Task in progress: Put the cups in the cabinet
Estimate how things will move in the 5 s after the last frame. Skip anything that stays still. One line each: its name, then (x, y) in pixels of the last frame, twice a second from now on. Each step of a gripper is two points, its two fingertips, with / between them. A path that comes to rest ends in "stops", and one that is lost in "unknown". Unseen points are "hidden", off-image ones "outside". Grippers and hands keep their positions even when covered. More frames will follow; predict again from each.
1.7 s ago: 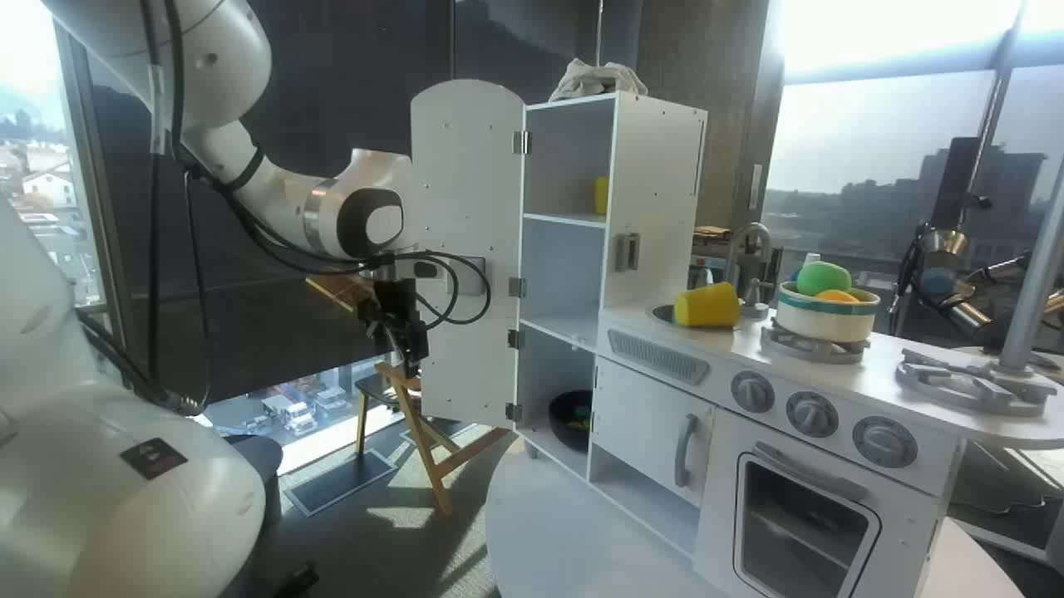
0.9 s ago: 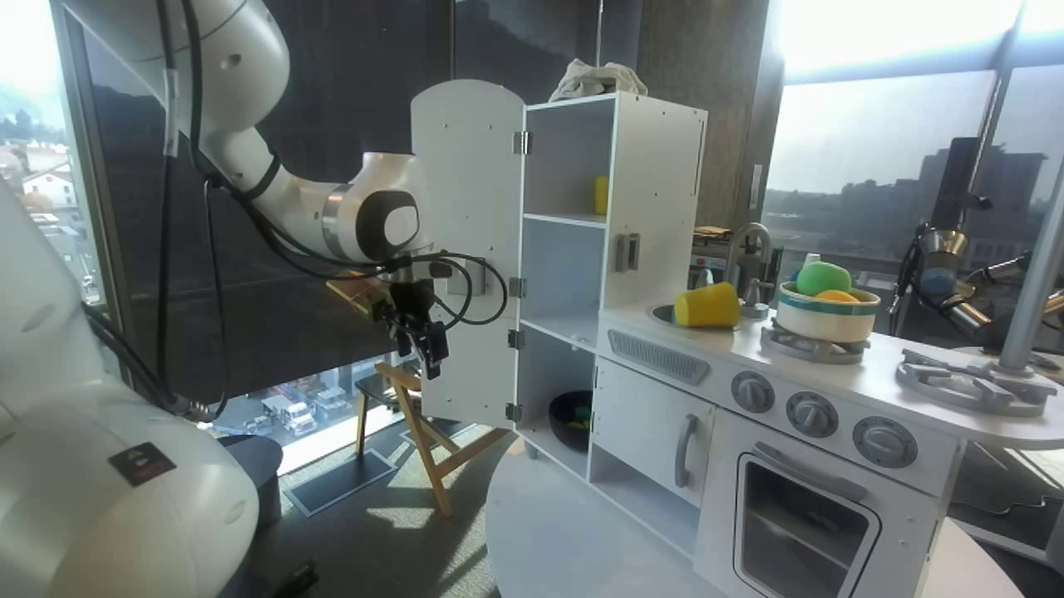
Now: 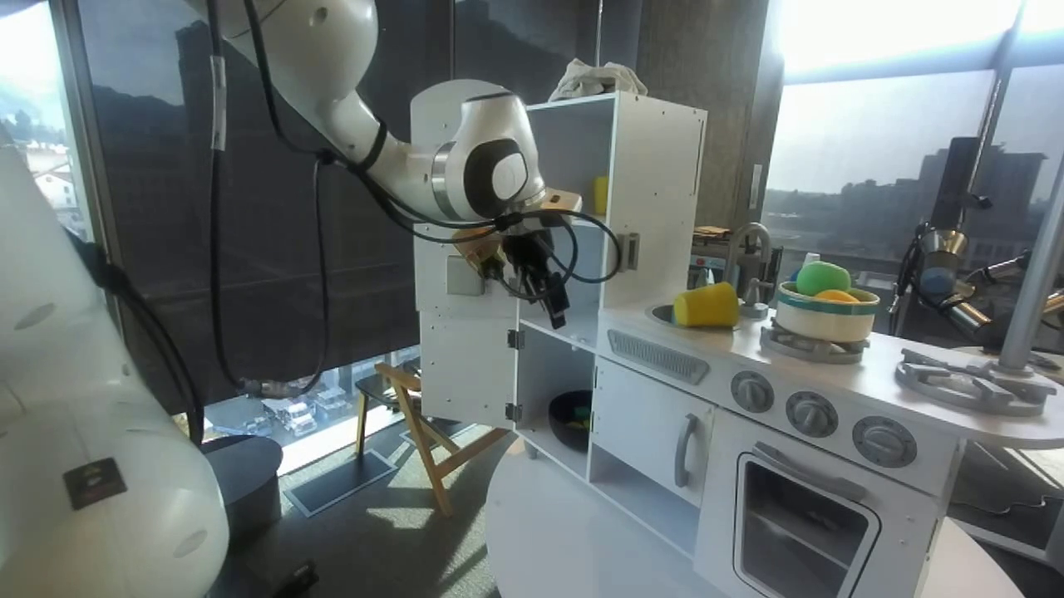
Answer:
yellow cup: (707, 306) (707, 306) (707, 306) (707, 306) (707, 306) (709, 300) (714, 289) (719, 278) (662, 276) (590, 277) (523, 246)
gripper: (559, 325)/(536, 303) (599, 291)/(571, 271) (595, 290)/(567, 271) (655, 275)/(629, 257) (701, 278)/(676, 263) (729, 309)/(706, 292) (721, 310)/(706, 293) (735, 289)/(721, 271) (722, 262)/(708, 244) (616, 285)/(600, 267) (539, 260)/(516, 244)

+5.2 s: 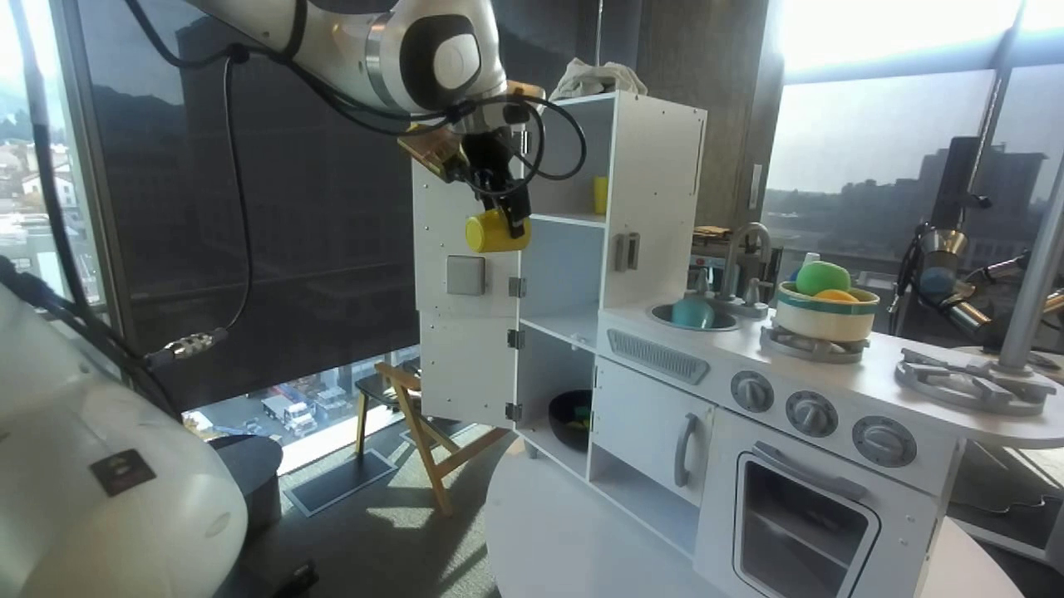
yellow cup: (497, 231) (491, 186) (550, 164) (581, 182) (597, 194) (591, 198) (574, 197) (561, 196) stops
gripper: (519, 236)/(496, 219) (507, 188)/(485, 169) (569, 167)/(549, 147) (597, 183)/(579, 161) (613, 193)/(592, 167) (615, 206)/(594, 177) (612, 187)/(592, 156) (600, 203)/(581, 174) (595, 212)/(574, 185) (661, 229)/(632, 208) (710, 254)/(670, 248)

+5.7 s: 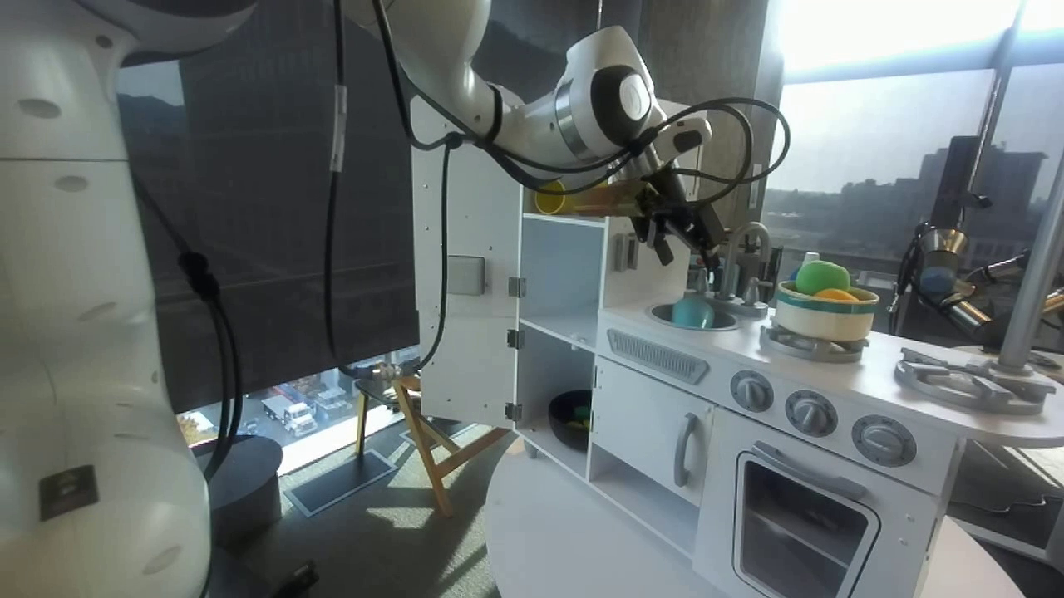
gripper: (714, 267)/(671, 263) (713, 281)/(663, 283) (707, 289)/(656, 292) (715, 308)/(666, 310) (719, 324)/(678, 323) (708, 325)/(678, 322) (705, 298)/(701, 297) (715, 293)/(690, 289) (723, 297)/(683, 286) (741, 305)/(701, 293) (748, 313)/(703, 303)

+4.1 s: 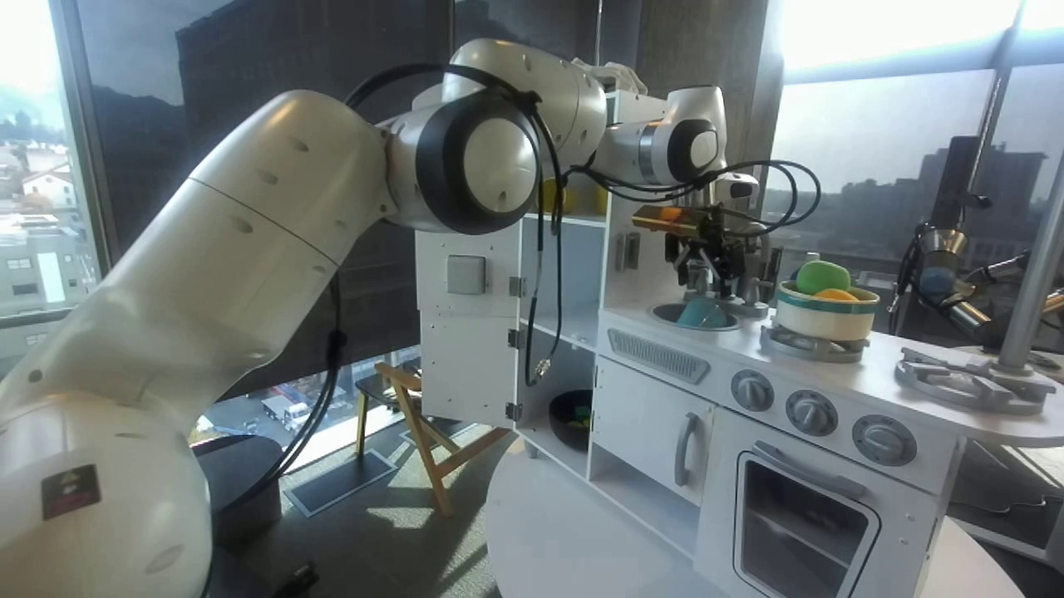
teal cup: (702, 316) (698, 315) (695, 314) (696, 315) (691, 314) (685, 314) (696, 300) (708, 286) (728, 263) (756, 231) (668, 222)
orange cup: hidden hidden hidden hidden hidden hidden hidden (595, 201) (578, 227) (546, 276) (393, 498)
gripper: (726, 296)/(686, 286) (746, 309)/(706, 298) (746, 314)/(700, 304) (730, 317)/(681, 308) (706, 332)/(658, 321) (698, 336)/(660, 327) (696, 335)/(663, 326) (714, 304)/(680, 296) (743, 271)/(709, 264) (762, 238)/(727, 239) (674, 221)/(639, 228)

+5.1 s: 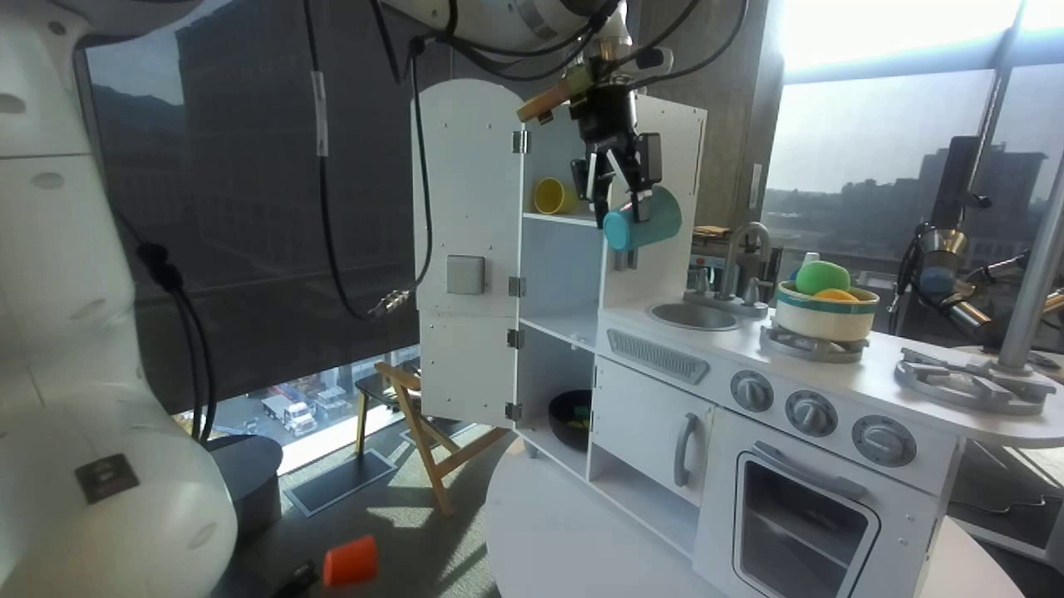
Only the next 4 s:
teal cup: (642, 219) (577, 213) (554, 199) (552, 183) (571, 168) (587, 159) (599, 157) (600, 167) (597, 184)
gripper: (646, 222)/(612, 228) (582, 218)/(550, 222) (557, 210)/(528, 208) (553, 194)/(527, 186) (570, 192)/(546, 180) (583, 184)/(558, 172) (603, 180)/(576, 172) (603, 199)/(575, 192) (597, 216)/(570, 207)

